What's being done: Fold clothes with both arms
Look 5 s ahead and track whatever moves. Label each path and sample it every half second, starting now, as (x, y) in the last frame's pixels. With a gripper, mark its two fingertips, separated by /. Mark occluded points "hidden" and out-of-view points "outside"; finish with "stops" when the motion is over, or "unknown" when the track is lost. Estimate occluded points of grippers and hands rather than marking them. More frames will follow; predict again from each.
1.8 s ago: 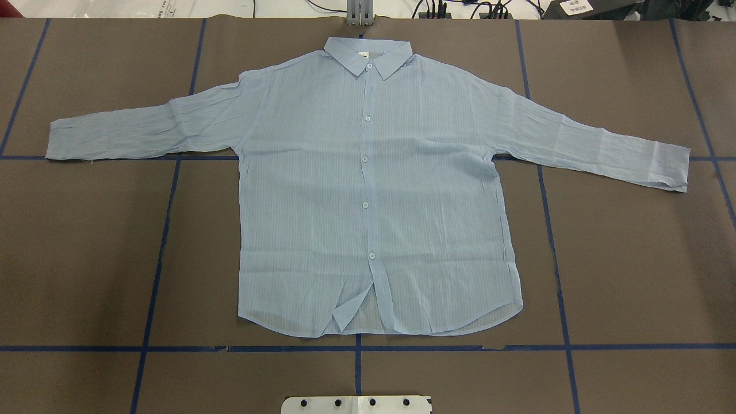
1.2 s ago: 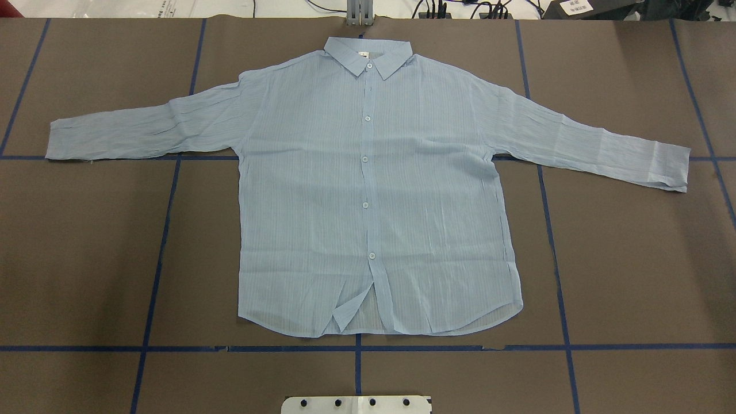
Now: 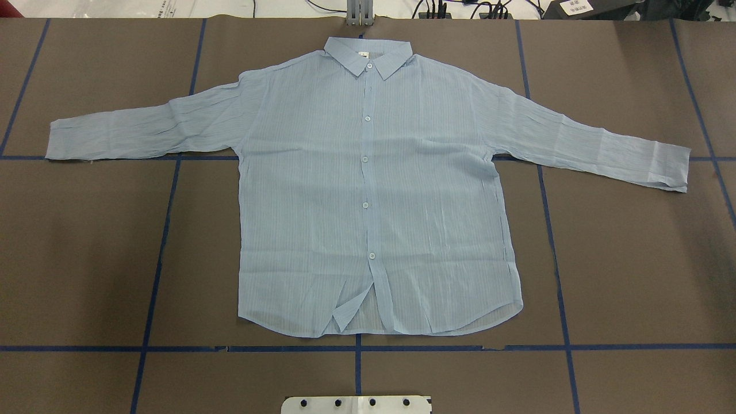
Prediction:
light blue button-up shirt: (373, 184) (373, 184) (373, 184) (373, 184) (373, 184) (373, 184) (373, 184) (371, 183) (363, 184) (349, 185) (342, 187)
robot's right gripper: outside (711, 161)/outside (687, 171)/(722, 165) (674, 177)/(705, 171) (673, 180)/(692, 176) (668, 183)/(687, 179) (672, 181)/(679, 180) (680, 162)/(681, 162) (610, 115)/(611, 115) (468, 96)/(469, 96) (353, 90)/(354, 90)

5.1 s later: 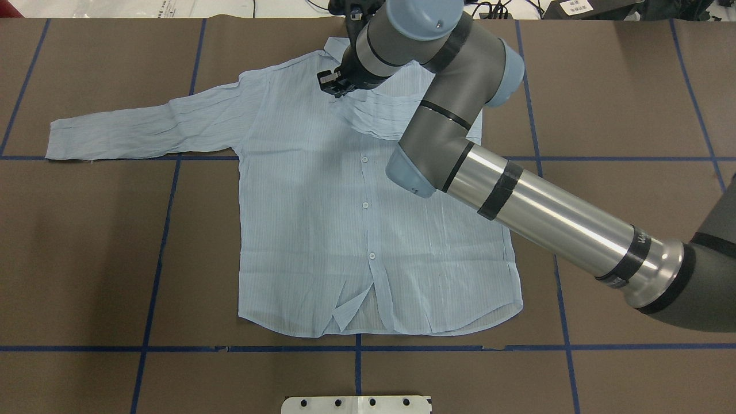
robot's left gripper: outside outside outside outside outside outside/(30, 138) (19, 140)/(57, 137) (30, 142)/(61, 140) (37, 151)/(65, 149) stops
robot's right gripper: (337, 94)/(338, 94) (325, 126)/(326, 126) (289, 134)/(296, 132) (263, 145)/(301, 133) (291, 138)/(335, 128) (384, 131)/(430, 125) (434, 133)/(480, 126) stops

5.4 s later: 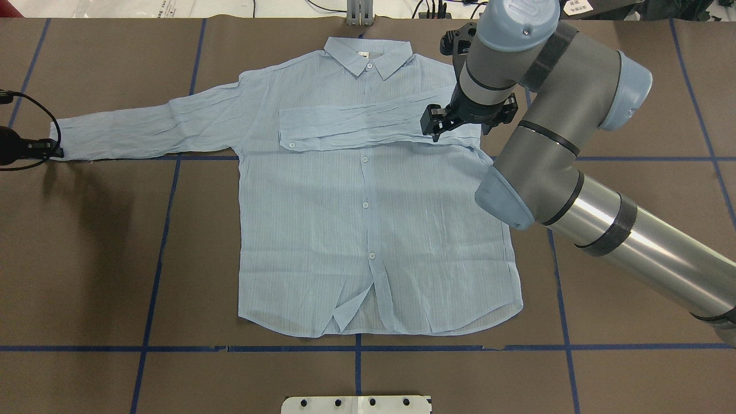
light blue button-up shirt: (339, 187) (339, 187) (339, 187) (343, 187) (347, 187) (357, 189) (369, 192) (374, 194) stops
robot's left gripper: (42, 154)/(61, 153) (43, 154)/(59, 153) (49, 152)/(56, 152) (55, 150)/(55, 150) (84, 115)/(84, 115) (161, 60)/(162, 60) (294, 52)/(295, 52) (342, 78)/(343, 77) (357, 83)/(357, 82) (410, 111)/(411, 109) (396, 134)/(421, 112)
robot's right gripper: (436, 138)/(482, 131) (437, 138)/(482, 131) (438, 139)/(483, 132) (440, 140)/(485, 134) (459, 136)/(504, 129) (520, 134)/(564, 123) (569, 131)/(612, 118) stops

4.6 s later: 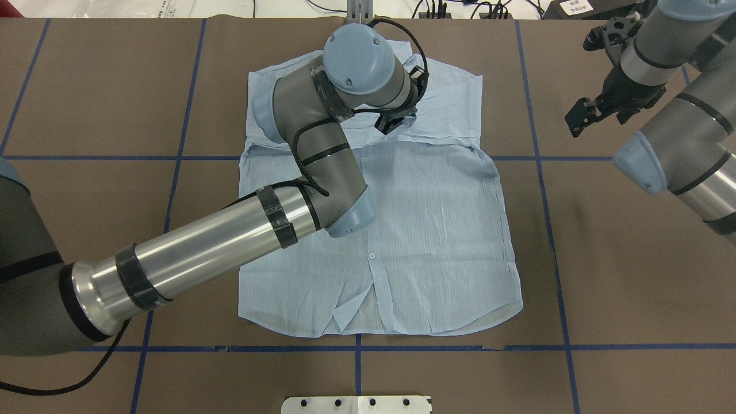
robot's left gripper: (416, 116)/(420, 112) (389, 135)/(420, 109) (334, 145)/(370, 119) (264, 177)/(305, 160) (246, 201)/(288, 185) (246, 204)/(288, 188) (246, 204)/(288, 188) (246, 204)/(288, 188) (246, 204)/(288, 188) (246, 205)/(288, 189) (250, 210)/(292, 196)
robot's right gripper: (574, 133)/(617, 121) (570, 130)/(614, 117) (561, 130)/(607, 121) (519, 183)/(566, 181) (502, 249)/(546, 249) (503, 279)/(546, 277) (501, 295)/(542, 292) (503, 300)/(536, 298) (507, 304)/(529, 302) (508, 305)/(524, 304) (513, 304)/(524, 303)

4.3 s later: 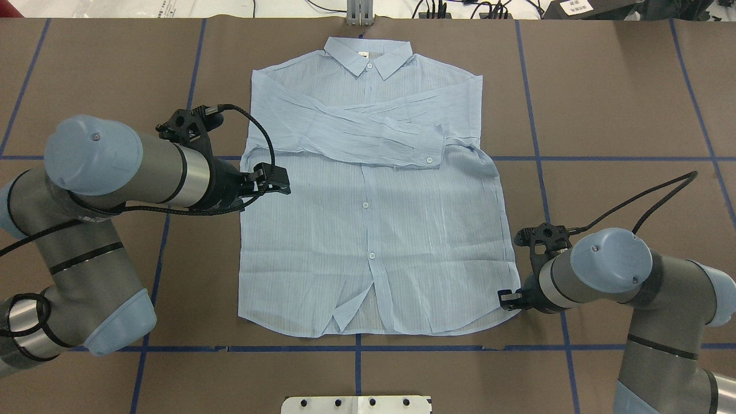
robot's left gripper: (245, 204)/(287, 189) (248, 207)/(290, 192) (249, 212)/(291, 197) (248, 214)/(290, 199) (238, 253)/(280, 242) (233, 299)/(274, 292) (234, 309)/(270, 303) (237, 308)/(263, 304) (237, 307)/(260, 302) (238, 307)/(258, 303) (248, 302)/(248, 302)
robot's right gripper: (507, 305)/(526, 303) (513, 304)/(522, 303) (514, 303)/(524, 302) (517, 302)/(520, 301) (513, 295)/(514, 295) (511, 290)/(511, 290) (511, 288)/(511, 288) (512, 285)/(513, 285) stops

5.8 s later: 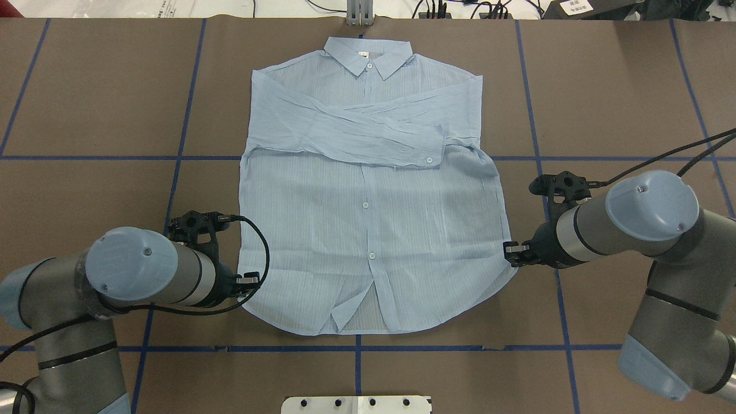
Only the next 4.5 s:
light blue button-up shirt: (374, 192) (374, 187) (374, 179) (374, 171) (373, 162) (374, 147) (374, 130) (372, 123) stops
robot's left gripper: (243, 291)/(243, 290) (240, 283)/(241, 283) (238, 273)/(238, 273) (236, 261)/(236, 261) (235, 229)/(236, 229) (234, 187)/(234, 187) (239, 129)/(239, 129) (242, 93)/(242, 93) (238, 86)/(238, 86) (238, 84)/(239, 84)
robot's right gripper: (513, 262)/(514, 262) (518, 252)/(518, 252) (524, 243)/(525, 243) (526, 233)/(527, 233) (521, 204)/(521, 204) (519, 154)/(519, 154) (528, 108)/(528, 108) (514, 83)/(515, 83) (495, 63)/(496, 63) (486, 55)/(486, 55)

